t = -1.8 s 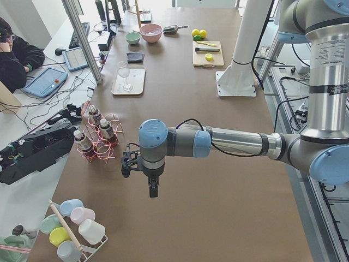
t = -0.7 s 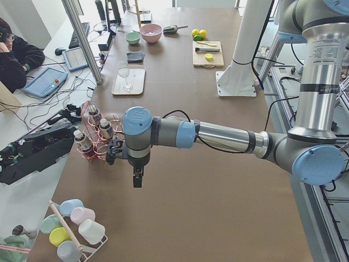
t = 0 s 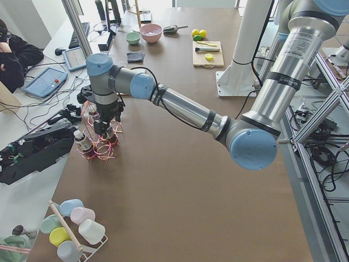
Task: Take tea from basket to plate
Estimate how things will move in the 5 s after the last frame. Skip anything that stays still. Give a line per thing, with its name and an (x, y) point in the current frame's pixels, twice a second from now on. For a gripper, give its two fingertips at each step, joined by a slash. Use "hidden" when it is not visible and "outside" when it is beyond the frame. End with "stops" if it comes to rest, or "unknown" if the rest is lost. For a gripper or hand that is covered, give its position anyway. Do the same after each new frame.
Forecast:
copper wire basket: (100, 136) (100, 136) (100, 136) (100, 136) (100, 136) (100, 136) (100, 136) (100, 136) (99, 133) (97, 127) (107, 121)
tea bottle: (97, 120) (97, 120) (97, 120) (97, 120) (97, 120) (97, 120) (97, 120) (97, 120) (96, 116) (94, 109) (104, 103)
tea bottle: (109, 133) (109, 133) (109, 133) (109, 133) (109, 133) (109, 133) (109, 133) (109, 133) (108, 130) (107, 124) (118, 117)
tea bottle: (85, 145) (85, 145) (85, 145) (85, 145) (85, 145) (85, 145) (85, 145) (85, 145) (84, 142) (83, 136) (94, 129)
robot's left gripper: (105, 137)/(118, 123) (86, 118)/(105, 109) (76, 111)/(98, 110) (73, 100)/(94, 102) (77, 98)/(97, 99) (78, 102)/(97, 104) (76, 107)/(95, 109) (79, 111)/(94, 112) (83, 110)/(88, 111) (79, 100)/(84, 101) (97, 90)/(102, 91)
robot's right gripper: outside (210, 0)/outside outside outside (216, 3)/outside (215, 3)/outside (211, 1)/outside (211, 3)/outside (212, 3)/outside (211, 1)/outside outside

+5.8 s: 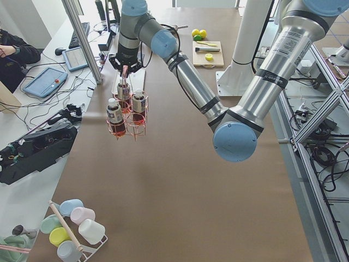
copper wire basket: (128, 110) (160, 89) (177, 74) (184, 67) (186, 68) (187, 67) (187, 68) (186, 70) stops
tea bottle: (124, 94) (155, 76) (171, 61) (178, 56) (178, 57) (178, 57) (177, 58) (176, 61) stops
tea bottle: (139, 106) (168, 87) (184, 71) (190, 64) (192, 65) (192, 65) (192, 66) (190, 68) stops
tea bottle: (116, 117) (150, 97) (169, 80) (177, 74) (179, 74) (181, 74) (180, 76) stops
robot's left gripper: (121, 76)/(126, 77) (150, 61)/(154, 62) (174, 44)/(178, 44) (183, 41)/(186, 41) (183, 41)/(187, 42) (183, 42)/(187, 42) (182, 45)/(186, 45) stops
robot's right gripper: outside outside (185, 2)/outside (179, 6)/(179, 4) (176, 12)/(177, 10) (168, 20)/(171, 19) (162, 30)/(168, 28) (158, 42)/(165, 39) (163, 51)/(169, 47) (168, 54)/(173, 50) (171, 54)/(175, 52)

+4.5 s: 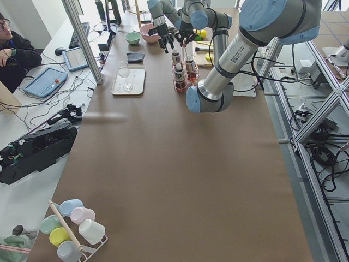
copper wire basket: (186, 70) (186, 70) (185, 70) (185, 70) (182, 70) (180, 70) (179, 70) (177, 70) (175, 69) (172, 68) (168, 68)
tea bottle: (177, 61) (176, 61) (176, 62) (175, 62) (173, 62) (171, 61) (169, 56) (161, 52) (152, 48) (144, 47) (137, 51)
tea bottle: (191, 68) (190, 69) (190, 69) (189, 69) (187, 69) (185, 69) (184, 69) (182, 68) (180, 68) (178, 66) (173, 66)
tea bottle: (179, 78) (179, 78) (179, 78) (179, 78) (177, 78) (176, 79) (175, 79) (172, 78) (170, 77) (167, 76) (161, 75)
robot's left gripper: (181, 47)/(185, 47) (181, 47)/(184, 47) (180, 47)/(184, 47) (180, 47)/(183, 47) (180, 47)/(183, 47) (180, 47)/(183, 47) (179, 48)/(183, 48) (178, 48)/(181, 48) (175, 48)/(178, 48) (169, 45)/(172, 45) (164, 42)/(168, 43)
robot's right gripper: (167, 53)/(173, 50) (171, 54)/(175, 52) (172, 54)/(176, 52) (174, 55)/(177, 52) (174, 54)/(177, 52) (174, 51)/(176, 50) (171, 43)/(174, 42) (167, 32)/(170, 31) (157, 29)/(160, 29) (143, 32)/(146, 31) (138, 39)/(141, 38)

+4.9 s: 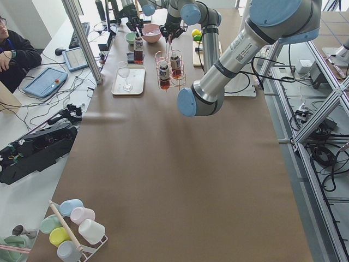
copper wire basket: (170, 67) (161, 71) (145, 87) (129, 104) (113, 121) (105, 135) (102, 136) (100, 134) (99, 134) stops
tea bottle: (138, 50) (135, 53) (134, 56) (133, 60) (132, 63) hidden hidden hidden hidden hidden (129, 63)
tea bottle: (176, 65) (167, 70) (151, 85) (135, 101) (119, 117) (111, 130) (108, 131) (106, 130) (105, 130) stops
tea bottle: (164, 74) (154, 78) (137, 95) (120, 113) (103, 132) (94, 147) (91, 146) (88, 144) (86, 144) (85, 144) (83, 144)
robot's left gripper: (166, 43)/(170, 43) (157, 44)/(161, 45) (142, 50)/(147, 51) (124, 68)/(129, 69) (99, 92)/(104, 93) (87, 108)/(92, 109) (83, 110)/(88, 111) (82, 106)/(87, 107) (78, 106)/(83, 107) stops
robot's right gripper: (138, 37)/(142, 36) (136, 43)/(139, 41) (134, 46)/(136, 45) (133, 50)/(136, 49) (133, 52)/(136, 50) (132, 52)/(136, 50) (132, 52)/(137, 49) (135, 53)/(140, 49) (141, 48)/(145, 44) (150, 41)/(153, 36) (166, 28)/(165, 22)

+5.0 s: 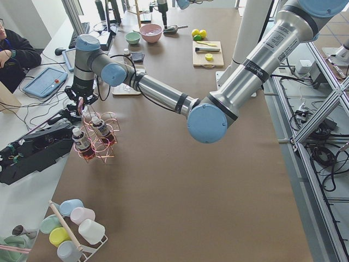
robot's left gripper: (78, 108)/(83, 109) (80, 113)/(85, 114) (81, 115)/(85, 116) (80, 116)/(85, 117) (80, 116)/(85, 118) (76, 116)/(90, 120) (72, 113)/(92, 118) (78, 107)/(98, 111) (96, 114)/(115, 109) (105, 128)/(115, 113) (115, 153)/(118, 135)
robot's right gripper: (166, 29)/(165, 23) (178, 15)/(177, 10) (185, 7)/(183, 2) (190, 0)/outside outside (193, 1)/outside (194, 1)/outside stops

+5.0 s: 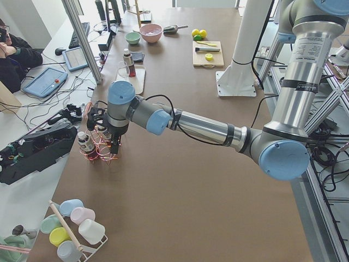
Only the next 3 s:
robot's left gripper: (114, 152)/(118, 134) (134, 164)/(134, 145) (141, 174)/(143, 155) (147, 187)/(147, 168) (146, 193)/(147, 174) stops

